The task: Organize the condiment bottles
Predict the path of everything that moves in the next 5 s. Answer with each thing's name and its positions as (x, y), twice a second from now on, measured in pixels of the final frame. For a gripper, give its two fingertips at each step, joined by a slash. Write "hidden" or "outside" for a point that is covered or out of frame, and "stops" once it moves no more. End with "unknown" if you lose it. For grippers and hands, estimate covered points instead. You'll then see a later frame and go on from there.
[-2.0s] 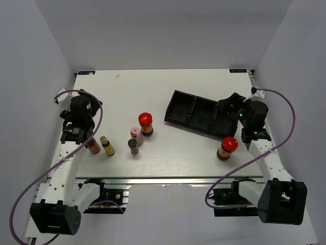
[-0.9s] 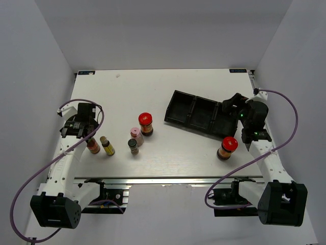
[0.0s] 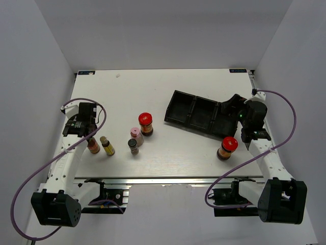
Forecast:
red sauce bottle with yellow cap: (91, 143) (97, 118) (135, 88) (167, 87) (181, 91) (185, 94) stops
robot's left gripper: (81, 136)/(87, 131) (84, 112)/(90, 107) (124, 78)/(131, 76) (164, 73)/(171, 74) (178, 79)/(184, 81) (182, 83)/(188, 85) (181, 80)/(195, 86) (166, 82)/(183, 86) (107, 110)/(123, 101) (93, 141)/(109, 131) (97, 144)/(110, 136)

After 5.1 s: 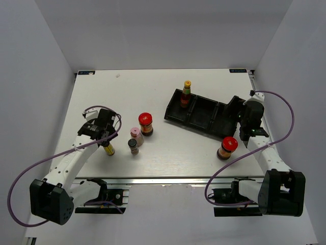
small yellow-label bottle: (107, 146) (107, 146) (108, 146) (109, 142) (110, 123) (129, 94) (157, 87) (175, 94) (179, 103) (179, 107) (178, 108)
robot's left gripper: (97, 143)/(110, 136) (99, 142)/(109, 136) (98, 141)/(107, 137) (102, 140)/(107, 137) (100, 125)/(106, 122) (120, 82)/(126, 80) (162, 77)/(167, 78) (171, 83)/(176, 84) (177, 91)/(183, 93) (176, 100)/(181, 101) (174, 98)/(185, 102)

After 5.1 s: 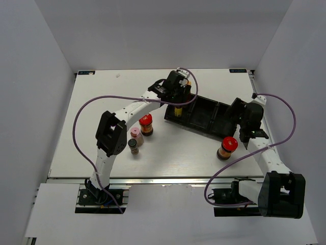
red-lidded jar: (227, 148) (227, 149) (226, 151) (226, 151) (218, 149) (204, 129) (204, 113) (206, 105) (206, 103) stops
robot's left gripper: (174, 98)/(185, 102) (162, 101)/(177, 106) (125, 101)/(140, 99) (122, 100)/(136, 97) (119, 101)/(133, 98) (118, 102)/(132, 98) (118, 102)/(132, 99) (120, 101)/(134, 99) (128, 103)/(142, 103) (137, 109)/(151, 113) (140, 114)/(154, 118)
robot's right gripper: (228, 108)/(242, 115) (220, 114)/(235, 121) (222, 136)/(238, 144) (221, 142)/(237, 148) (221, 144)/(234, 149) (197, 124)/(211, 123) (200, 102)/(214, 102) (202, 98)/(214, 99) (201, 96)/(213, 97) (202, 91)/(218, 93) (206, 97)/(222, 100)

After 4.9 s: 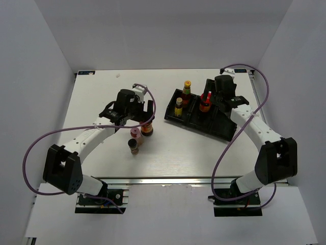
red-lidded jar: (146, 124) (146, 125) (155, 128) (188, 118) (199, 113) stops
robot's left gripper: (139, 113)/(154, 117) (141, 118)/(153, 121) (151, 122)/(162, 128) (187, 107)/(196, 116) (200, 105)/(208, 113) (201, 103)/(209, 110) (199, 105)/(208, 114) (199, 102)/(210, 111) (164, 92)/(180, 96) (128, 125)/(145, 122) (130, 130)/(143, 129)
robot's right gripper: (206, 95)/(221, 98) (210, 102)/(226, 106) (217, 110)/(232, 116) (230, 111)/(245, 121) (233, 115)/(248, 124) (233, 116)/(248, 126) (232, 116)/(247, 126) (227, 116)/(243, 123) (222, 114)/(238, 120) stops

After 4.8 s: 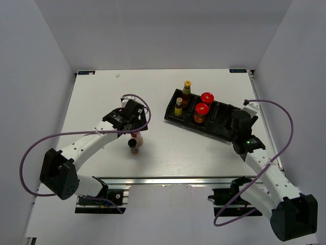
pink-capped spice shaker: (137, 136) (137, 137) (138, 137) (145, 134) (154, 132) (157, 131) (158, 132) (160, 132) (174, 130) (207, 118) (223, 115)
robot's left gripper: (127, 129)/(143, 127) (130, 131)/(143, 129) (132, 131)/(141, 130) (139, 126)/(148, 126) (147, 124)/(156, 125) (151, 125)/(160, 125) (153, 125)/(161, 125) (153, 125)/(163, 125) (146, 120)/(161, 120) (134, 106)/(150, 104) (129, 111)/(145, 108)
robot's right gripper: (224, 115)/(240, 121) (224, 115)/(239, 121) (224, 114)/(239, 121) (198, 116)/(211, 111) (165, 134)/(171, 121) (155, 135)/(160, 122) (152, 132)/(157, 122) (153, 132)/(157, 123) (164, 133)/(169, 125) (208, 107)/(217, 106) (224, 106)/(234, 107)

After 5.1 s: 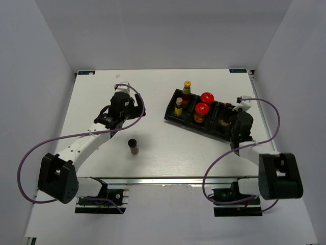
black-capped spice shaker: (133, 146) (133, 146) (133, 146) (133, 146) (133, 146) (133, 146) (134, 146) (134, 146) (153, 140) (199, 122) (222, 124)
robot's left gripper: (128, 111)/(144, 108) (125, 118)/(140, 114) (125, 119)/(140, 114) (120, 125)/(135, 119) (119, 130)/(134, 124) (116, 134)/(130, 125) (110, 131)/(123, 121) (110, 131)/(123, 121) (111, 131)/(124, 121) (119, 126)/(132, 117) (121, 126)/(134, 118)
robot's right gripper: (223, 107)/(233, 108) (221, 107)/(230, 108) (218, 108)/(232, 109) (220, 102)/(236, 103) (214, 95)/(230, 95) (162, 128)/(173, 116) (135, 148)/(141, 135) (128, 146)/(130, 139) (143, 138)/(147, 132) (198, 115)/(206, 114) (221, 117)/(229, 118)

